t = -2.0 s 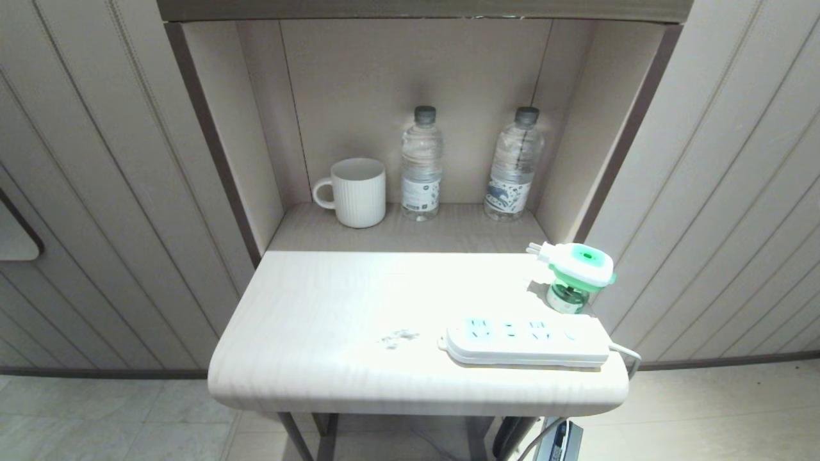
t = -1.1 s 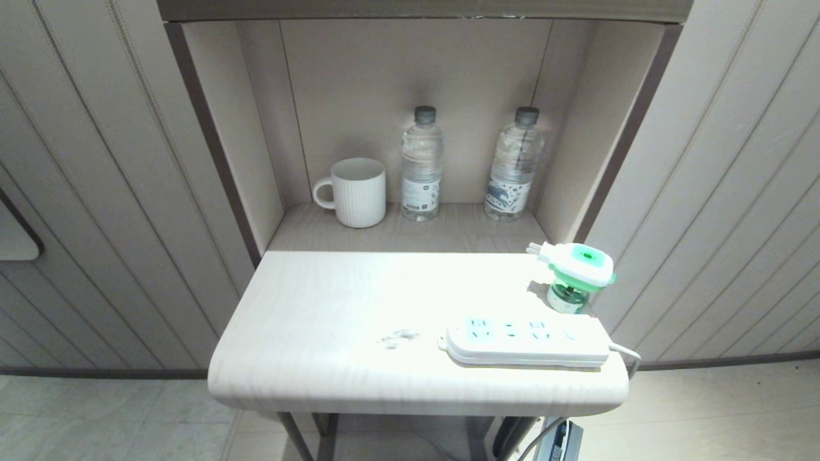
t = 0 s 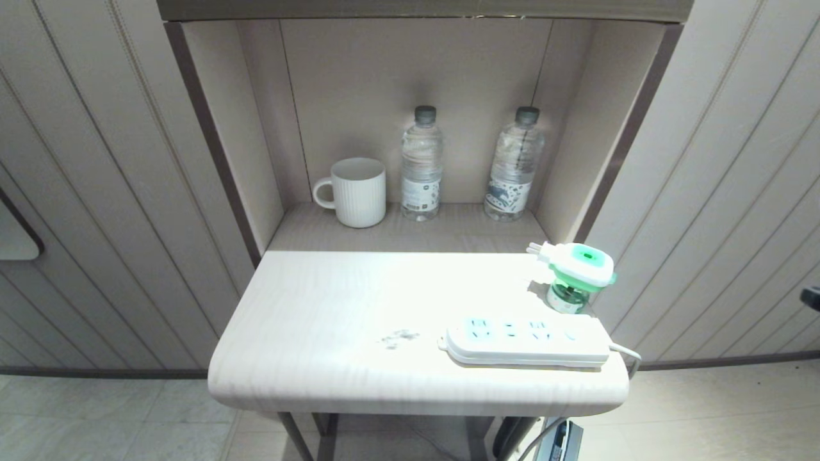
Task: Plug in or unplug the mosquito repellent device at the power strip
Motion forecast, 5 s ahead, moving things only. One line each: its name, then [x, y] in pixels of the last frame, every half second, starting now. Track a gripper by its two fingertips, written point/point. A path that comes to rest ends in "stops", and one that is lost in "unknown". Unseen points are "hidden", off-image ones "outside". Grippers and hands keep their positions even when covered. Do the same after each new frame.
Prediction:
black robot gripper: [801, 297]/[805, 293] [780, 230]/[785, 228] [730, 277]/[735, 274] [728, 293]/[735, 286] [750, 343]/[760, 307] [723, 326]/[755, 289] [688, 300]/[746, 265] [627, 247]/[711, 230] [619, 229]/[702, 222] [625, 247]/[676, 232] [634, 259]/[663, 239]

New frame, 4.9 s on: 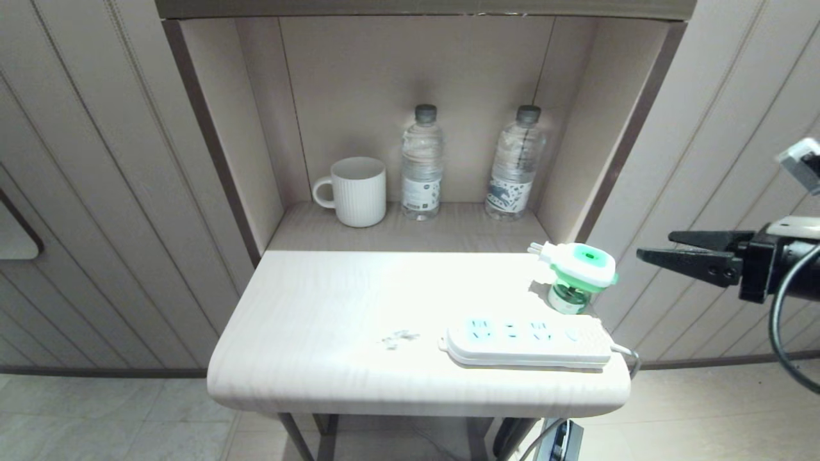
black robot gripper: [637, 254]/[669, 236] [625, 273]/[647, 247] [616, 293]/[633, 257] [604, 297]/[620, 257] [587, 294]/[603, 254] [572, 294]/[592, 255] [566, 292]/[590, 255] [565, 281]/[590, 249] [564, 270]/[589, 243] [557, 274]/[585, 247] [550, 276]/[580, 250]

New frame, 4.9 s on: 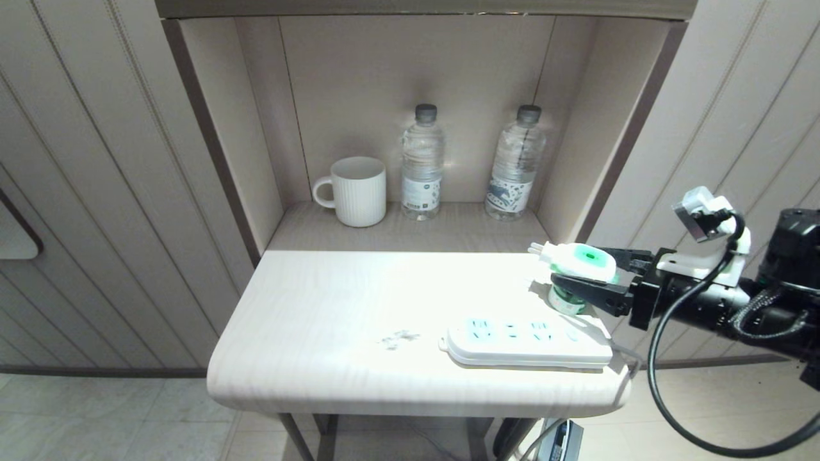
green and white mosquito repellent device: [575, 275] [575, 275] [575, 275] [575, 275] [575, 275] [575, 275] [575, 275] [575, 275] [576, 274] [582, 260] [600, 240]
black robot gripper: [551, 277]/[580, 250] [547, 274]/[576, 248] [544, 272]/[574, 245] [543, 273]/[573, 242] [540, 272]/[571, 242] [537, 271]/[570, 241] [534, 270]/[568, 241] [533, 271]/[566, 242] [537, 265]/[565, 244] [544, 248]/[567, 233] [558, 224]/[580, 210]

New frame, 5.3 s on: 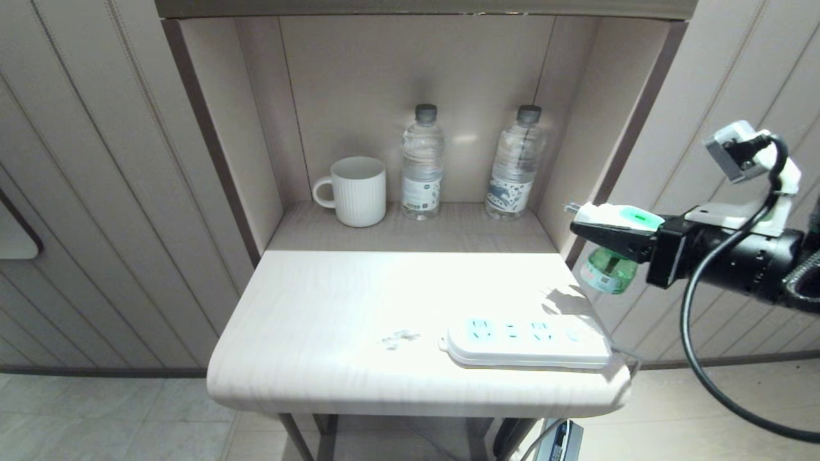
green and white mosquito repellent device: [616, 245] [681, 270] [779, 298] [798, 314] [814, 328] [811, 328] [809, 328] [806, 329] [771, 327] [722, 322] [663, 328]
black robot gripper: [570, 227]/[591, 211] [622, 247]/[641, 229] [711, 270]/[728, 250] [743, 292]/[760, 270] [771, 310]/[787, 288] [765, 309]/[782, 287] [760, 309]/[776, 287] [755, 310]/[772, 288] [713, 308]/[731, 287] [651, 302]/[672, 283] [592, 309]/[616, 292]

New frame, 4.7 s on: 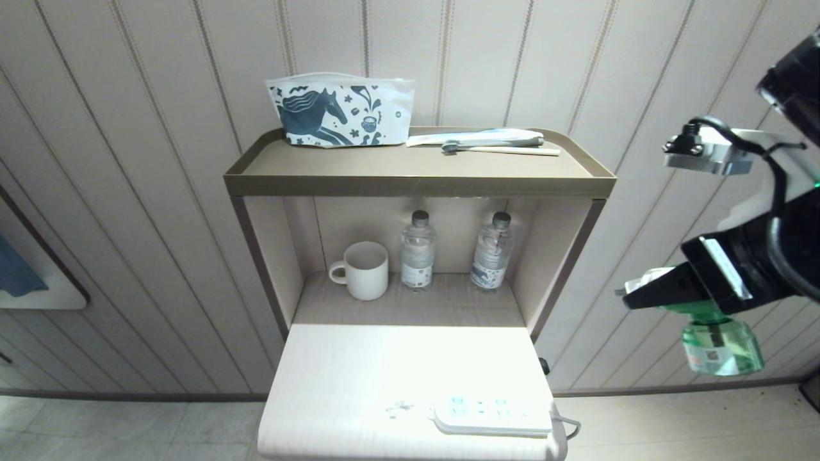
green and white mosquito repellent device: [698, 320] [632, 334] [596, 373] [574, 404] [564, 407] [556, 412] [551, 416] [543, 415] [534, 410] stops
black robot gripper: [623, 300]/[644, 282] [565, 317]/[590, 301] [539, 363]/[565, 347] [525, 401]/[553, 384] [518, 406]/[551, 390] [514, 410]/[549, 396] [512, 413]/[546, 400] [506, 412]/[540, 400] [498, 406]/[533, 396] stops

